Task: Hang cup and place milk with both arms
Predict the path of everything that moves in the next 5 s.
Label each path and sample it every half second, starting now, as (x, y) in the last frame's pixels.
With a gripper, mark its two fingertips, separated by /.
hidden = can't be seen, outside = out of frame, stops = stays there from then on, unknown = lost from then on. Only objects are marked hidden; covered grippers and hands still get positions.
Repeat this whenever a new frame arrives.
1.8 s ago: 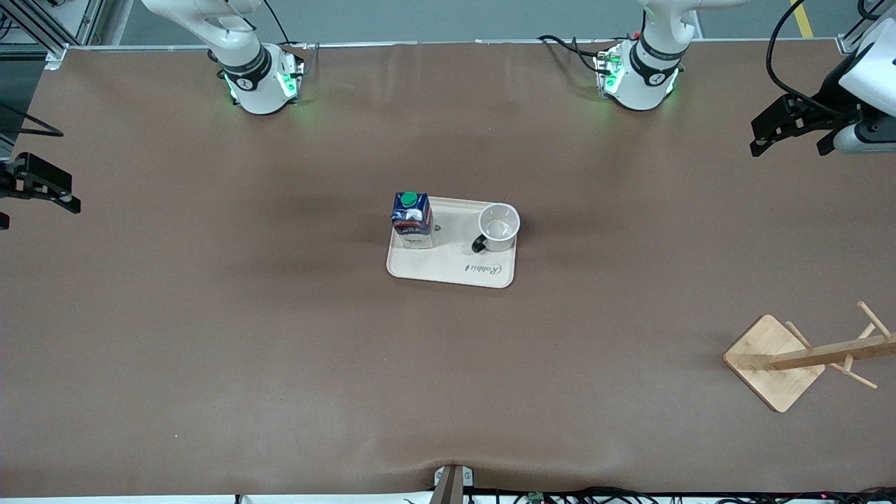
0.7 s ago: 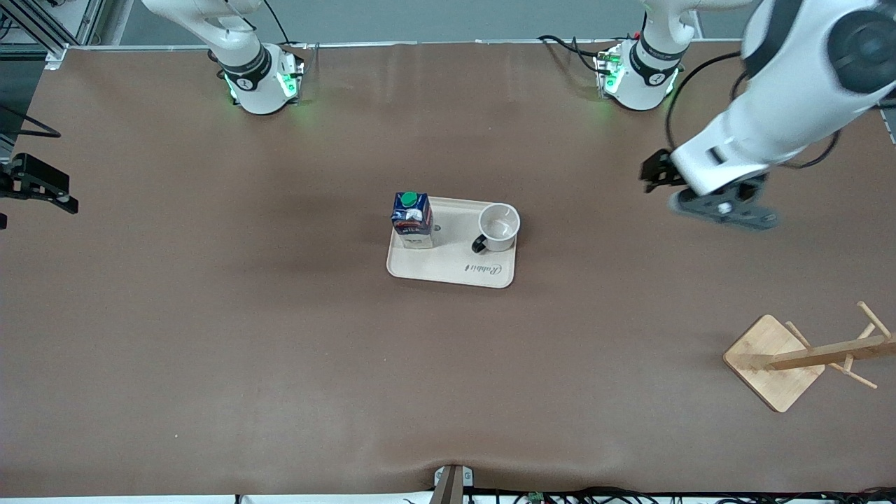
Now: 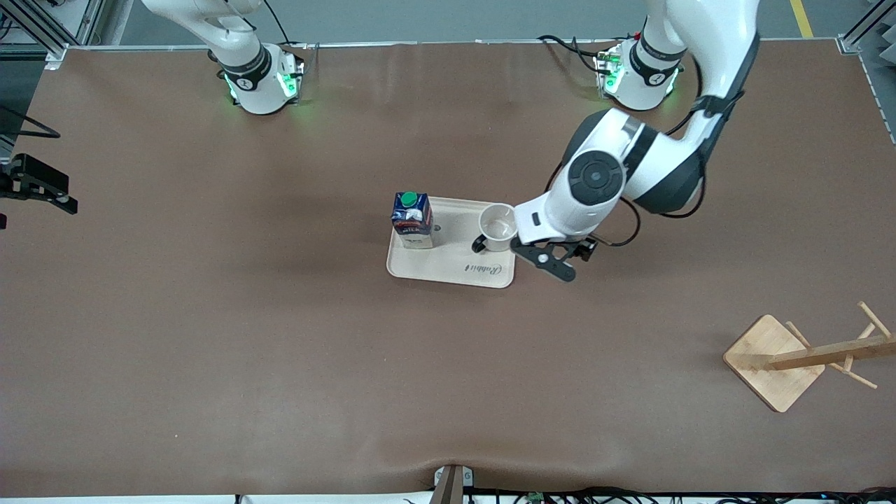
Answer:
white smiley mug: (498, 227) (498, 227) hidden hidden hidden (561, 281) (643, 280) (725, 279) (792, 277) (814, 272) (835, 273)
robot's left gripper: (532, 229)/(568, 251) (511, 229)/(539, 248) (500, 224)/(521, 239) (502, 241)/(504, 243) (507, 266)/(509, 267) (590, 288)/(592, 289) (697, 291)/(699, 291) (780, 295)/(782, 296) (822, 291)/(824, 292) (837, 287)/(839, 288) (865, 281)/(867, 282)
robot's right gripper: (7, 223)/(73, 209) (6, 223)/(73, 209) (6, 223)/(72, 209) (6, 223)/(73, 209) (5, 226)/(72, 212) (13, 232)/(79, 218) (40, 247)/(101, 233) (72, 279)/(128, 265) (123, 273)/(167, 261) (209, 230)/(249, 241) (300, 210)/(341, 225)

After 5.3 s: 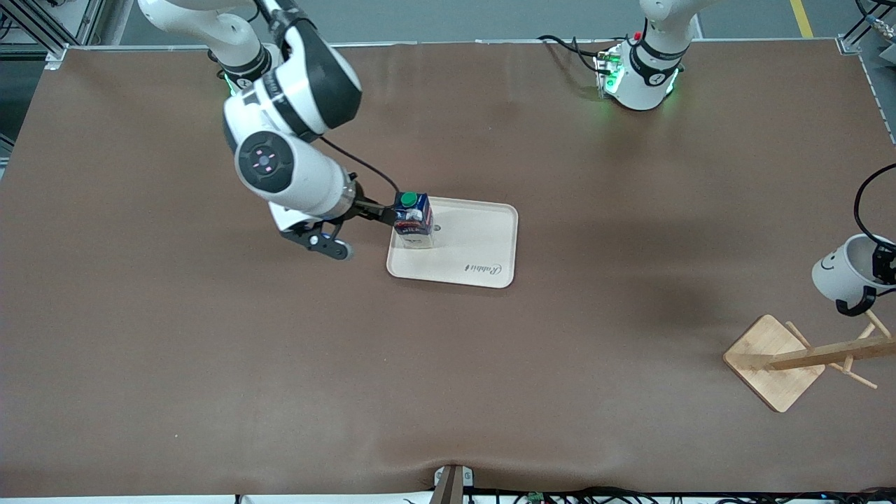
white smiley mug: (847, 274) (858, 287) (844, 312) (838, 313) (838, 319) stops
blue milk carton: (412, 220) (412, 220) (412, 223) (394, 226) (269, 249) (189, 259) (190, 260) (193, 258) (197, 249) (186, 251) (195, 252)
robot's left gripper: (872, 288)/(875, 289) (887, 302)/(890, 303) (872, 312)/(889, 319) (852, 301)/outside (821, 269)/(881, 280) (786, 234)/(847, 241) (764, 216)/(826, 225) (748, 174)/(811, 180) (746, 157)/(809, 160) (750, 154)/(813, 157) (751, 152)/(814, 155)
robot's right gripper: (345, 202)/(385, 218) (382, 202)/(421, 213) (393, 198)/(428, 210) (382, 203)/(407, 214) (237, 231)/(260, 239) (149, 248)/(170, 255) (152, 249)/(172, 255) (141, 247)/(176, 257) (120, 256)/(158, 266) (51, 257)/(94, 269) (29, 230)/(77, 239)

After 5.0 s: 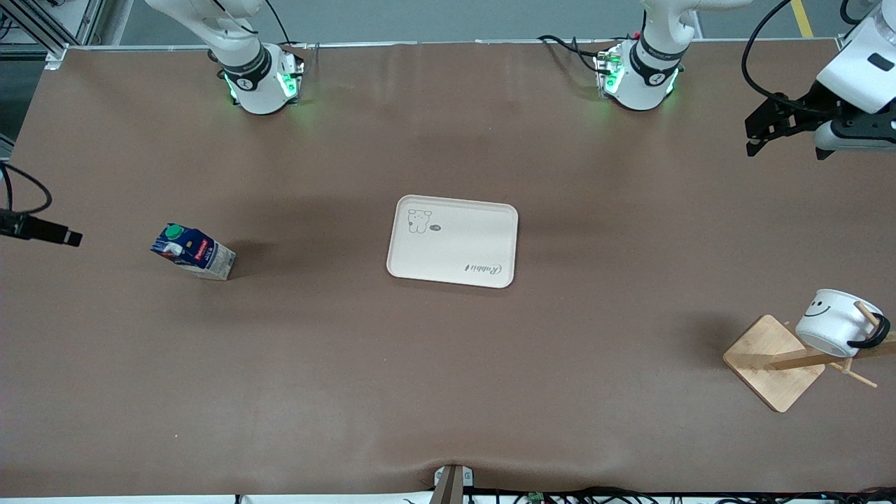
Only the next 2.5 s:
robot's left gripper: (751, 152)/(814, 155) (757, 154)/(821, 157) (760, 156)/(821, 159) (765, 152)/(827, 155) (775, 151)/(839, 153) (772, 152)/(836, 154)
robot's right gripper: (29, 230)/(77, 239) (12, 181)/(70, 185) (30, 173)/(85, 175) (32, 162)/(86, 164) (24, 163)/(80, 166) (23, 166)/(80, 169)

